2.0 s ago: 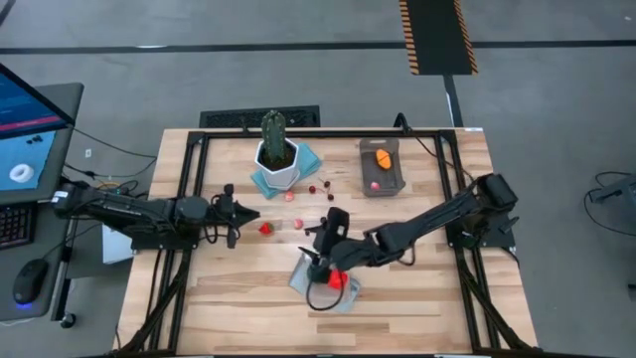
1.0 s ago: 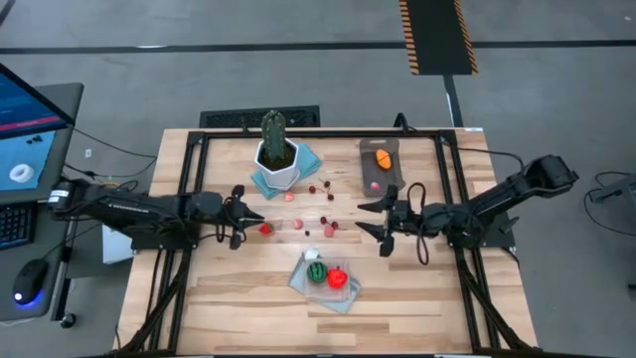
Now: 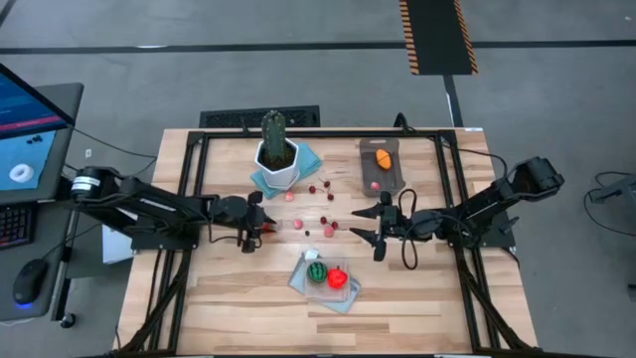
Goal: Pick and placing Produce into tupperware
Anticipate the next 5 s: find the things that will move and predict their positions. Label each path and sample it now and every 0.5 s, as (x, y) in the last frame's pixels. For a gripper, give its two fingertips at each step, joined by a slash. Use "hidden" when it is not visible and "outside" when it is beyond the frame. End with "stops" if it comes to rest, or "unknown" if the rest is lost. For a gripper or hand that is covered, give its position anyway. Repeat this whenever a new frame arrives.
red strawberry: (266, 229) (266, 229) (268, 229) (285, 227) (307, 224) (339, 210) (349, 204) stops
small dark blueberry: (307, 233) (307, 233) (307, 233) (307, 233) (300, 239) (259, 267) (216, 265) (217, 236) (235, 242) (243, 249) (251, 251)
dark red cherry: (323, 220) (323, 220) (323, 220) (323, 220) (323, 220) (349, 203) (371, 203) (375, 207) stops
robot's left gripper: (277, 224)/(276, 231) (278, 223)/(277, 230) (276, 227)/(276, 227) (283, 224)/(283, 224) (299, 217)/(299, 217) (299, 212)/(299, 212) (296, 201)/(296, 210) (305, 195)/(305, 206) (315, 201)/(314, 212) (295, 216)/(294, 228) (256, 228)/(256, 240)

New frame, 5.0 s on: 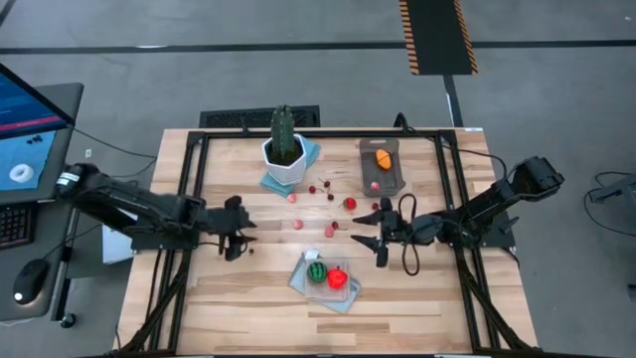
small dark blueberry: (251, 251) (249, 250) (248, 250) (248, 250) (248, 250) (249, 250) (257, 246) (267, 242) hidden hidden hidden
robot's left gripper: (256, 228)/(256, 240) (246, 240)/(246, 251) (246, 238)/(246, 249) (247, 241)/(246, 252) (248, 243)/(247, 254) (249, 245)/(249, 252) (256, 247)/(256, 249) (278, 234)/(278, 236) (295, 213)/(295, 215) (299, 208)/(299, 210) (330, 205)/(330, 206)
robot's right gripper: (351, 236)/(353, 220) (351, 235)/(353, 219) (351, 235)/(353, 219) (351, 235)/(353, 219) (351, 235)/(353, 219) (351, 235)/(353, 219) (351, 235)/(353, 219) (351, 234)/(353, 218) (352, 221)/(356, 205) stops

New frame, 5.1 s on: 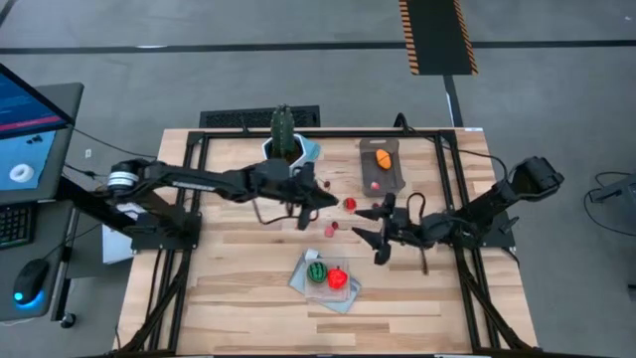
robot's left gripper: (336, 201)/(336, 203) (360, 177)/(360, 179) (376, 152)/(377, 154) (372, 149)/(374, 152) (366, 153)/(369, 160) (380, 172)/(380, 179) (338, 213)/(336, 218) (284, 217)/(282, 221) (270, 220)/(269, 223) (256, 226)/(255, 229) (258, 214)/(257, 217)
robot's right gripper: (352, 228)/(355, 212) (370, 237)/(371, 217) (382, 251)/(382, 229) (386, 248)/(388, 226) (385, 246)/(388, 225) (384, 238)/(388, 219) (382, 236)/(386, 219) (372, 230)/(375, 214) (348, 217)/(355, 201) (347, 202)/(353, 188) (345, 198)/(348, 186)

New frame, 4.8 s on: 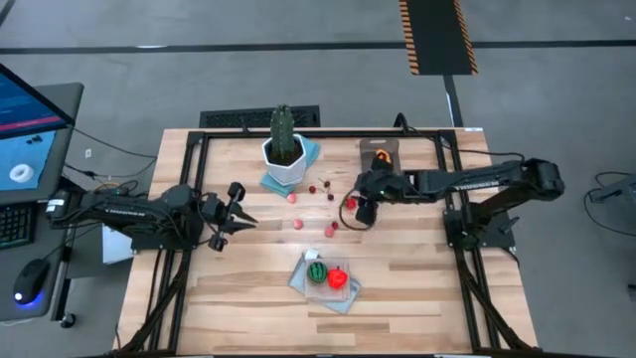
robot's right gripper: (351, 196)/(355, 184) (343, 207)/(344, 195) (343, 208)/(343, 198) (339, 209)/(339, 200) (339, 212)/(339, 203) (339, 209)/(339, 201) (338, 208)/(339, 204) (336, 203)/(336, 203) (337, 198)/(339, 194) (335, 202)/(343, 191) (335, 197)/(345, 188)

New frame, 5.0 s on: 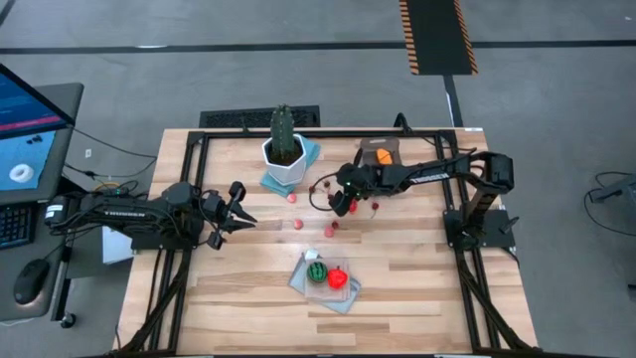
robot's right gripper: (335, 197)/(345, 188) (334, 200)/(343, 191) (339, 208)/(350, 198) (343, 210)/(355, 201) (346, 209)/(358, 201) (344, 208)/(355, 199) (341, 196)/(352, 187) (340, 200)/(350, 190) (339, 201)/(346, 194) (337, 198)/(338, 197) (340, 186)/(340, 186)

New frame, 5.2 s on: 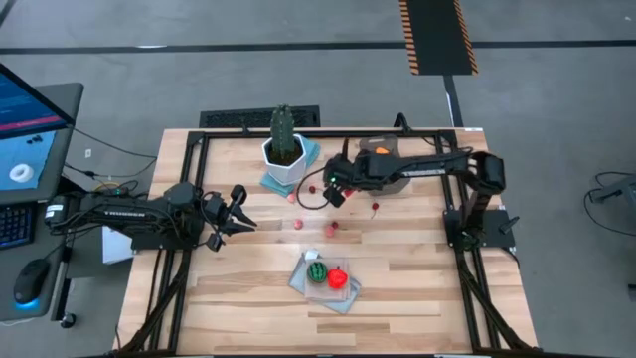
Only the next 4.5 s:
red strawberry: (347, 191) (366, 177) (380, 163) (372, 157) stops
robot's right gripper: (342, 177)/(342, 177) (365, 154)/(365, 154) (375, 152)/(377, 151) (366, 169)/(369, 166) (366, 205)/(368, 204) (369, 226)/(379, 223) (358, 226)/(372, 223) (364, 218)/(375, 216) (367, 218)/(377, 216) (369, 216)/(378, 215)

